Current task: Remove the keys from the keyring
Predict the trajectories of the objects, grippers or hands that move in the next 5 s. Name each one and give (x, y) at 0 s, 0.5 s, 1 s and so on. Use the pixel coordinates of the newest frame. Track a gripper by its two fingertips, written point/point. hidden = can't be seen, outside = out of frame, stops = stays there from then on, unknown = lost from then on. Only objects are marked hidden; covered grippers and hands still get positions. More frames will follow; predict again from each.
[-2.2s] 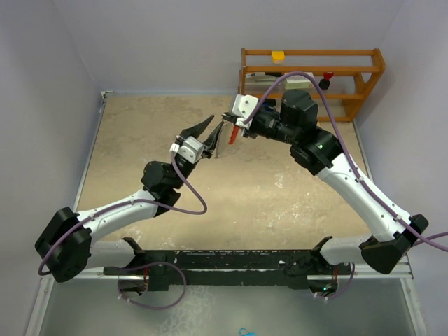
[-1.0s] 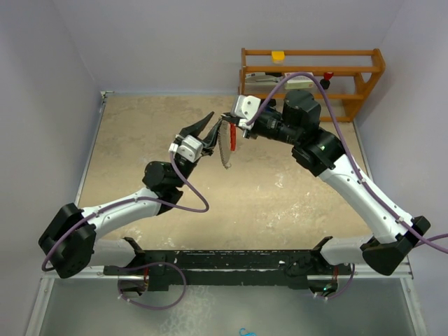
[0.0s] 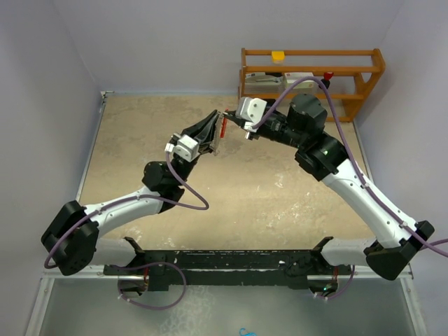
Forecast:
metal keyring holder with red grip: (220, 132) (213, 136) (210, 134) (216, 132) (223, 128) (223, 129) (222, 126) (218, 125) (216, 127) (209, 131) (208, 128)
robot's left gripper: (217, 110)/(218, 111) (210, 113)/(211, 114) (207, 115)/(208, 116) (207, 108)/(209, 109) (214, 106)/(215, 106) (214, 107)/(218, 109) (215, 103)/(216, 103) (212, 104)/(213, 105) (209, 106)/(210, 107) (204, 105)/(205, 106) (199, 104)/(200, 105)
robot's right gripper: (225, 114)/(225, 113) (222, 112)/(222, 111) (220, 111)/(220, 110) (217, 117)/(217, 116) (218, 118)/(218, 117) (217, 120)/(217, 119) (218, 118)/(218, 117) (223, 115)/(224, 114) (223, 111)/(223, 111) (217, 109)/(218, 108) (215, 111)/(215, 110)

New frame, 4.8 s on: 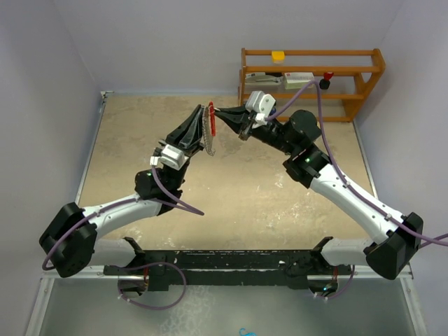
metal keyring holder with red grip: (209, 129) (207, 127) (206, 128) (207, 130) (210, 133) (212, 135) (213, 133) (211, 134) (213, 132) (218, 132) (219, 136)
robot's left gripper: (200, 104)/(201, 105) (199, 105)/(200, 105) (199, 106)/(200, 107) (201, 108)/(202, 109) (203, 110)/(204, 110) (204, 115)/(205, 116) (195, 115)/(196, 116) (191, 106)/(199, 110) (205, 109)/(212, 114) (208, 107)/(214, 111) (197, 108)/(203, 112)

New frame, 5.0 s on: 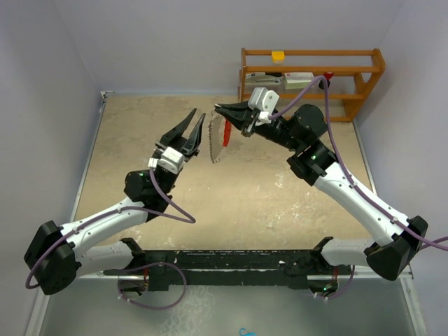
metal keyring holder with red grip: (219, 136) (221, 157) (222, 173) (223, 180) (224, 185) (221, 185) (227, 187) (229, 189) (224, 186) (227, 186) (231, 189)
robot's left gripper: (197, 108)/(203, 112) (182, 120)/(187, 121) (181, 143)/(190, 146) (209, 164)/(216, 171) (210, 161)/(218, 168) (212, 163)/(220, 170) (211, 162)/(219, 169) (214, 162)/(221, 169) (215, 159)/(222, 166) (215, 159)/(222, 166) (203, 161)/(211, 169)
robot's right gripper: (216, 106)/(216, 106) (219, 129)/(219, 128) (227, 165)/(227, 165) (227, 167)/(227, 166) stops

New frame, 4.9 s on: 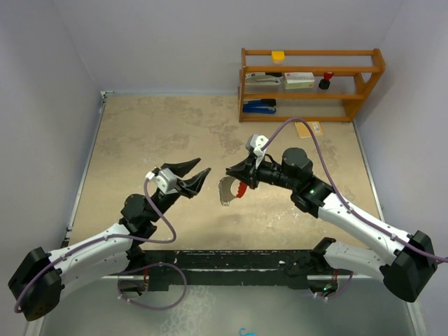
metal keyring holder with red grip: (231, 190) (227, 182) (221, 172) (216, 168) (223, 157) (225, 143) (217, 159) (215, 164) (217, 159) (220, 162) (220, 166)
robot's left gripper: (201, 159)/(210, 167) (209, 169)/(217, 178) (211, 160)/(220, 169) (209, 145)/(218, 153) (216, 148)/(224, 154) (216, 146)/(225, 152) (213, 139)/(223, 145) (213, 135)/(223, 141) (214, 136)/(223, 141) (219, 138)/(222, 141) (219, 139)/(221, 141)
robot's right gripper: (227, 170)/(227, 170) (224, 162)/(225, 162) (222, 152)/(223, 151) (217, 145)/(217, 144) (218, 137)/(218, 137) (221, 132)/(222, 131) (219, 139)/(219, 139) (217, 141)/(217, 140) (217, 141)/(217, 140) (218, 140)/(219, 139) (221, 138)/(221, 138)

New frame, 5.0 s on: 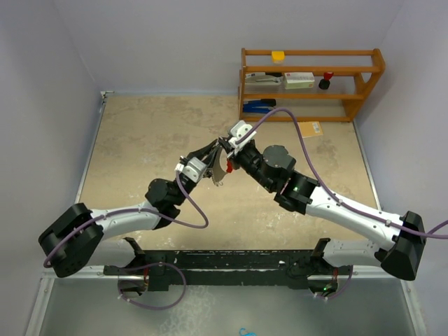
metal keyring holder with red grip: (221, 166) (221, 162) (233, 146) (225, 152) (225, 151) (235, 150) (236, 149) (232, 151) stops
robot's left gripper: (218, 139)/(220, 141) (213, 143)/(215, 144) (205, 140)/(206, 141) (220, 131)/(229, 140) (228, 135)/(233, 141) (231, 136)/(236, 141) (235, 138)/(240, 143) (235, 138)/(240, 142) (230, 136)/(234, 140) stops
robot's right gripper: (221, 138)/(221, 137) (223, 137)/(223, 137) (238, 126)/(238, 126) (238, 126)/(239, 126) (237, 126)/(238, 126) (237, 127)/(238, 126) (237, 127)/(237, 126) (235, 127)/(236, 127) stops

